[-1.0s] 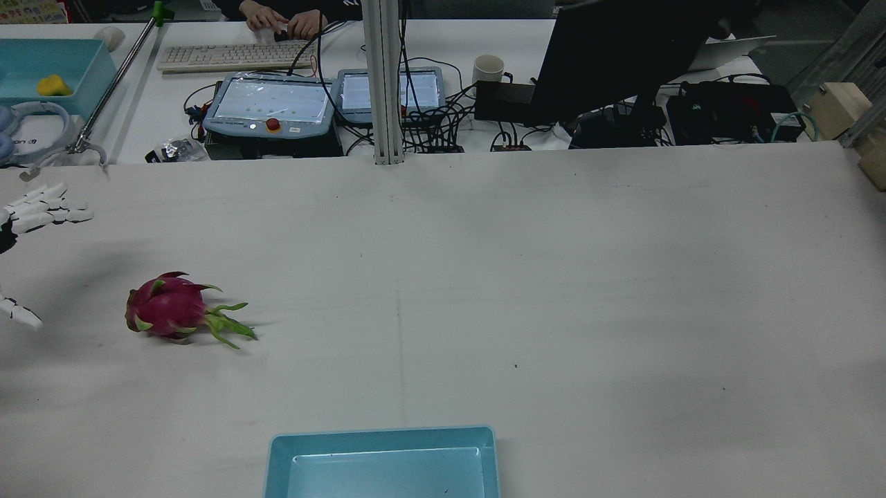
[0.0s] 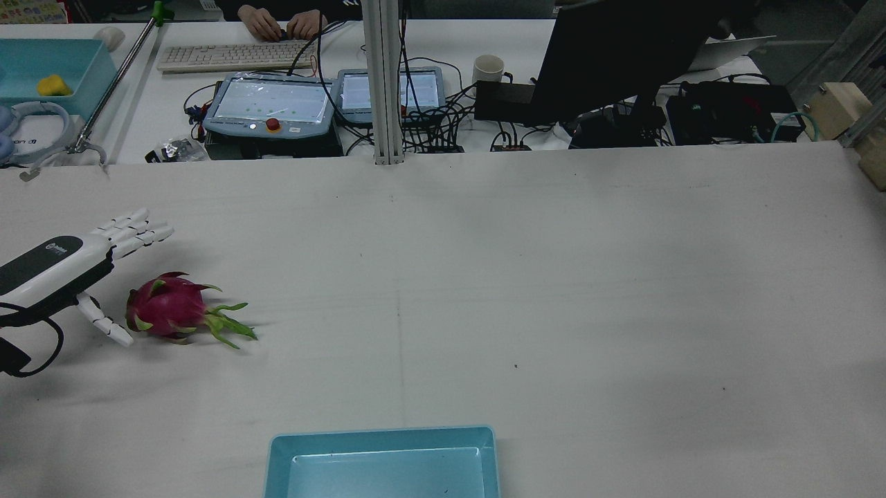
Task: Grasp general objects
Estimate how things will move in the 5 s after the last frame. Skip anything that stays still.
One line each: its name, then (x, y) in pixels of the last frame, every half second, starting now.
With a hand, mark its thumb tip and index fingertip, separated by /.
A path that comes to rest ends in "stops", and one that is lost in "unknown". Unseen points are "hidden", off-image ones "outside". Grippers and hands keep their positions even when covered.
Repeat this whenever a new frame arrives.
pink dragon fruit: (179, 308) (180, 308) (189, 306) (193, 303) (217, 308) (255, 342) (292, 394) (328, 447) (353, 462) hidden (377, 494)
five-fingered robot hand: (130, 342)/(147, 210) (150, 352)/(167, 224) (171, 353)/(190, 225) (180, 342)/(198, 219) (207, 341)/(232, 222) (239, 376)/(288, 263) (268, 428)/(341, 325) (297, 480)/(395, 387) (316, 497)/(420, 410) (261, 475)/(425, 382) (150, 268)/(293, 173)
human hand on the left: (280, 28)/(273, 39) (280, 28)/(273, 39) (280, 28)/(274, 39) (280, 28)/(275, 39) (274, 18)/(269, 29) (269, 11)/(265, 23) (272, 15)/(267, 27) (276, 19)/(270, 30) (278, 22)/(273, 32) (278, 22)/(272, 32) (269, 14)/(262, 21)

